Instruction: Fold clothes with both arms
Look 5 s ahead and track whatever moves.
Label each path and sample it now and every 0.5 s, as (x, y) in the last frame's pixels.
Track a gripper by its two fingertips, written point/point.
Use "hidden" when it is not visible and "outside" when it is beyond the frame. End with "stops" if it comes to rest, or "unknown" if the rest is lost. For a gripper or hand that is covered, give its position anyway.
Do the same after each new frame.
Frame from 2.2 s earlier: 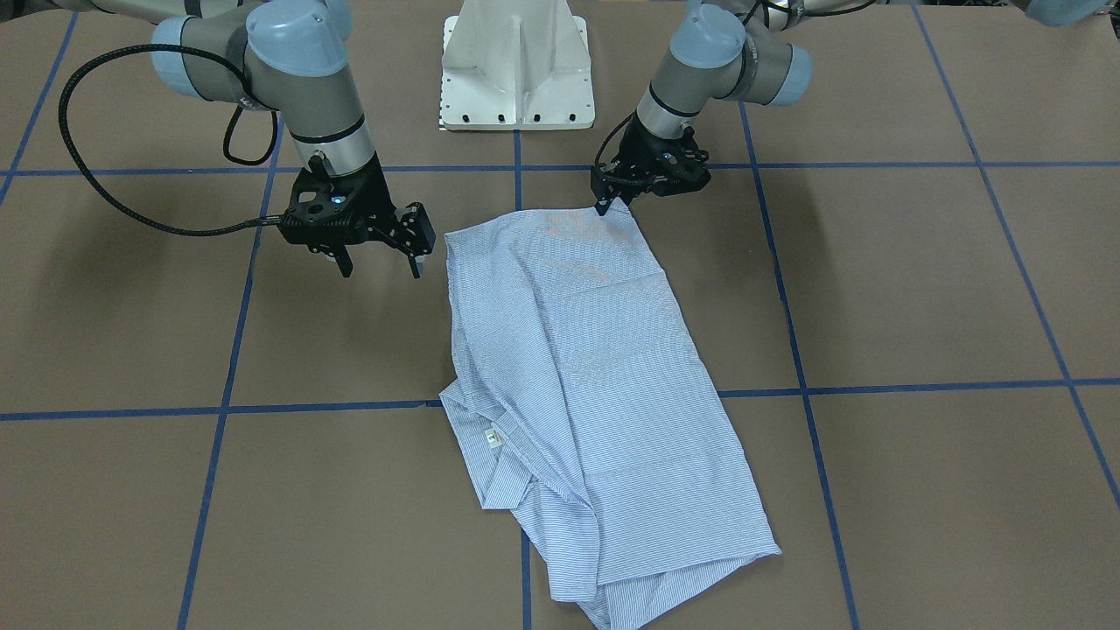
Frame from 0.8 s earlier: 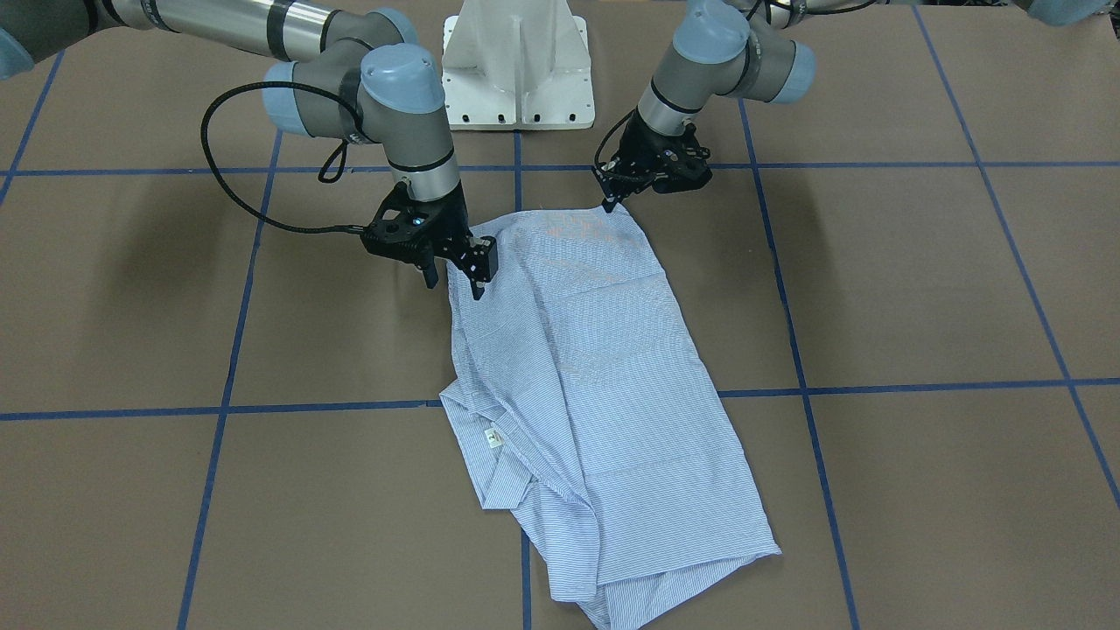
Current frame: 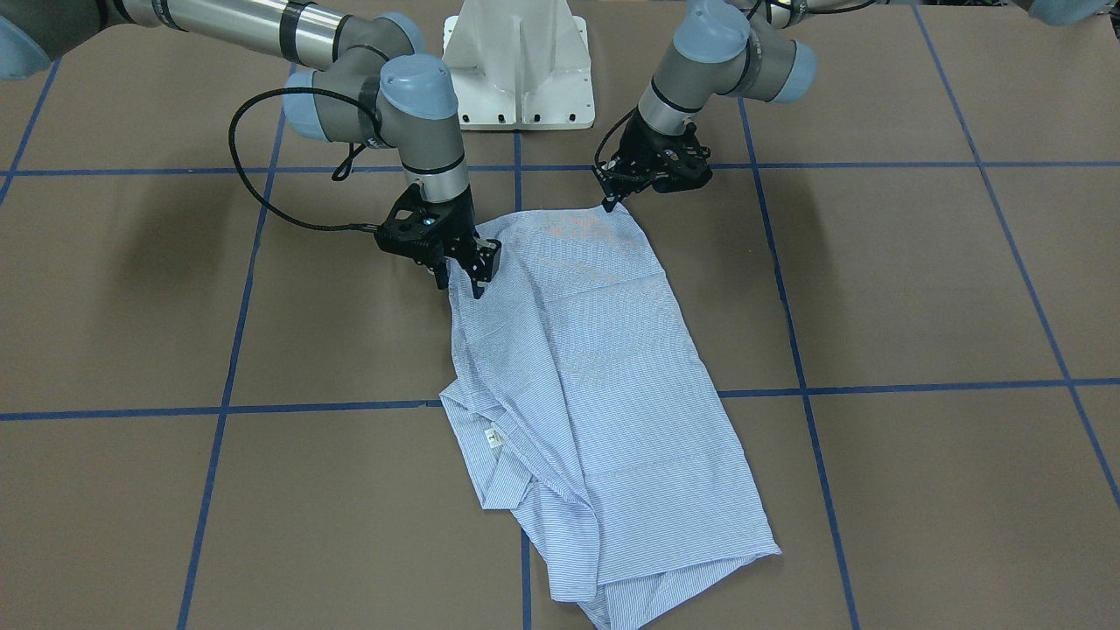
light blue striped shirt: (599, 413) (599, 413) (599, 413) (599, 413) (599, 413) (591, 399) (564, 359) (537, 320) (521, 303) (518, 318) (522, 349)
robot's left gripper: (608, 209)/(608, 209) (608, 208)/(607, 208) (607, 207)/(606, 207) (607, 207)/(606, 207) (608, 208)/(607, 208) (608, 208)/(607, 208) (601, 198)/(600, 198) (576, 142)/(575, 142) (581, 128)/(580, 128) (601, 198)/(600, 198) (612, 271)/(611, 271)
robot's right gripper: (478, 297)/(444, 288) (474, 298)/(445, 290) (469, 299)/(442, 291) (472, 300)/(444, 292) (476, 304)/(454, 297) (474, 297)/(473, 296) (470, 281)/(468, 281) (448, 184)/(447, 184) (425, 147)/(424, 147) (414, 215)/(413, 215) (421, 281)/(419, 280)

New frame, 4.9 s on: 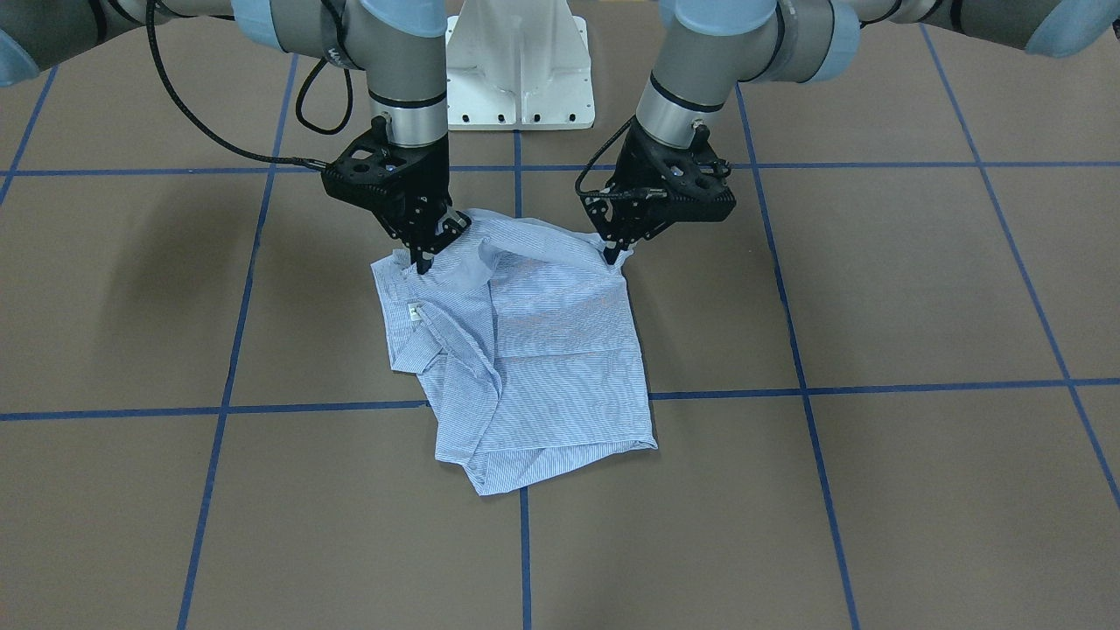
light blue striped shirt: (521, 347) (528, 364) (527, 371) (526, 377) stops
robot's left gripper: (612, 261)/(611, 261) (629, 318)/(628, 318) (634, 344)/(633, 344) (648, 371)/(639, 371) (711, 375)/(658, 371) (773, 331)/(705, 314) (944, 301)/(859, 276) outside/(1098, 227) outside outside outside
robot's right gripper: (421, 273)/(420, 273) (435, 337)/(433, 336) (443, 395)/(441, 395) (453, 424)/(423, 417) (485, 420)/(413, 405) (450, 380)/(373, 371) (224, 336)/(134, 343) outside outside outside outside

